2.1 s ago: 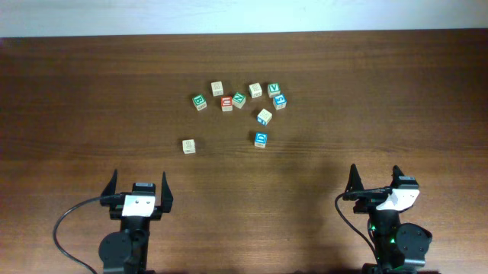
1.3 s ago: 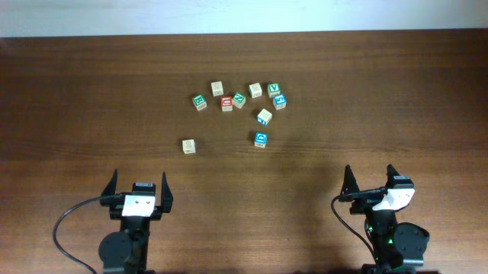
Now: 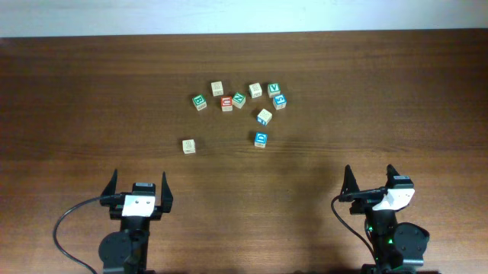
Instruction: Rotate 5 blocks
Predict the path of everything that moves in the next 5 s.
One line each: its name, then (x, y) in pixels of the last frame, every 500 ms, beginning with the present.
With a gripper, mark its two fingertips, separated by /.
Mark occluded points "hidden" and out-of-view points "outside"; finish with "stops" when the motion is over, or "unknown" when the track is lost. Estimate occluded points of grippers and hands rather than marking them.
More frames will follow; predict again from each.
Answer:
robot's left gripper: (118, 170)/(161, 174) (118, 170)/(161, 174) (122, 169)/(165, 174) (122, 165)/(166, 171) (124, 151)/(169, 161) (141, 137)/(182, 153) (153, 115)/(190, 131) (158, 105)/(191, 115) (153, 107)/(187, 114) (124, 124)/(162, 116) (126, 129)/(164, 121)
robot's right gripper: (348, 166)/(387, 165) (348, 166)/(387, 165) (348, 166)/(387, 165) (346, 166)/(385, 164) (341, 169)/(380, 161) (345, 172)/(385, 163) (334, 150)/(370, 142) (265, 110)/(293, 107) (252, 115)/(284, 121) (252, 122)/(266, 124) (257, 133)/(268, 135)

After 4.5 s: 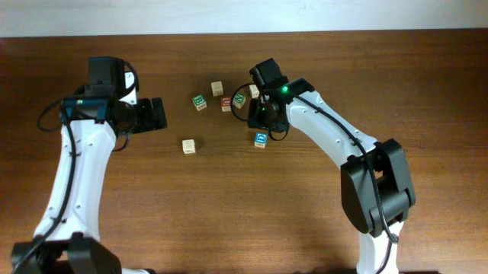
blue D letter block: (261, 140) (261, 140) (261, 140) (260, 140) (259, 141) (263, 146) (280, 148) (291, 147) stops
robot's right gripper: (252, 122)/(266, 124) (257, 133)/(268, 135) (257, 134)/(267, 136) (259, 139)/(271, 140) (250, 140)/(264, 141) (256, 141)/(264, 142) (279, 149)/(287, 149) (283, 146)/(299, 146) (264, 121)/(283, 120) (252, 108)/(272, 108) (256, 110)/(273, 115)

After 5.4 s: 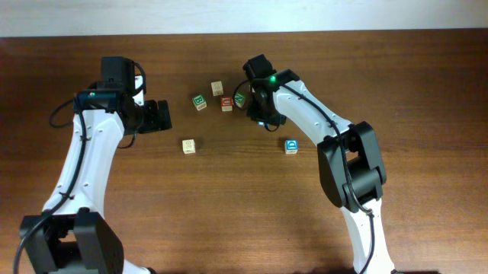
cream block with blue side: (264, 118) (268, 138) (273, 145) (275, 147) (273, 144) (274, 148) (274, 147) (274, 147) (274, 147) (276, 147) (280, 147)
robot's right gripper: (260, 117)/(268, 119) (264, 138)/(273, 138) (269, 146)/(279, 146) (269, 147)/(280, 146) (264, 137)/(275, 136) (268, 147)/(279, 145) (268, 147)/(285, 144) (249, 144)/(258, 141) (254, 150)/(260, 149) (263, 150)/(268, 149) (267, 150)/(273, 148)

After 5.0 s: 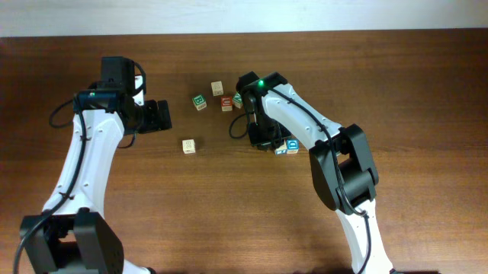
blue number 5 block: hidden hidden hidden hidden (280, 102) (279, 104) (267, 120) (255, 141) (263, 150) (266, 153) (266, 154)
robot's right gripper: (267, 150)/(273, 148) (254, 136)/(266, 134) (241, 113)/(256, 110) (270, 84)/(286, 84) (269, 94)/(285, 93) (272, 99)/(283, 98) (264, 114)/(271, 114) (250, 146)/(257, 145) (258, 152)/(266, 150) (261, 147)/(273, 144) (252, 135)/(265, 133)

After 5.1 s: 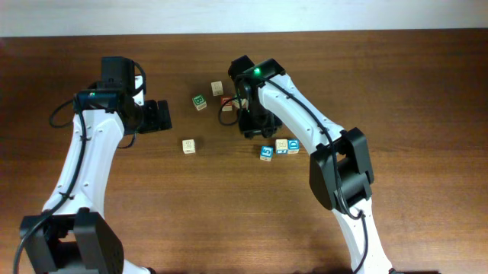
green V letter block: hidden (274, 90) (274, 90) (274, 90) hidden hidden (274, 91) (273, 95) (273, 100) (273, 104) (272, 111)
robot's right gripper: (249, 139)/(260, 137) (250, 158)/(257, 157) (254, 156)/(261, 154) (251, 147)/(258, 145) (254, 100)/(266, 99) (259, 89)/(272, 89) (273, 72)/(286, 74) (267, 87)/(278, 88) (264, 88)/(279, 88) (268, 95)/(279, 97) (273, 101)/(279, 102)

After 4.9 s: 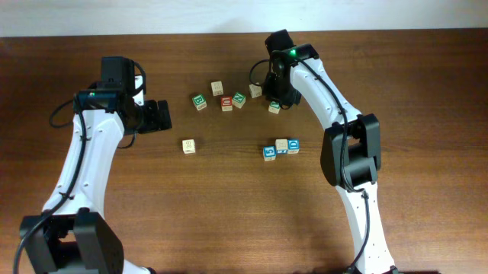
green V letter block: (274, 107) (262, 127) (250, 148) (251, 160) (253, 157) (254, 156) (254, 156) (254, 156) (253, 155) (253, 153) (253, 151)
robot's right gripper: (272, 99)/(279, 102) (258, 115)/(265, 116) (236, 147)/(243, 146) (246, 156)/(254, 155) (249, 151)/(256, 150) (249, 151)/(256, 150) (249, 151)/(256, 150) (249, 151)/(256, 150) (249, 151)/(256, 150) (248, 150)/(255, 148) (246, 147)/(258, 144)

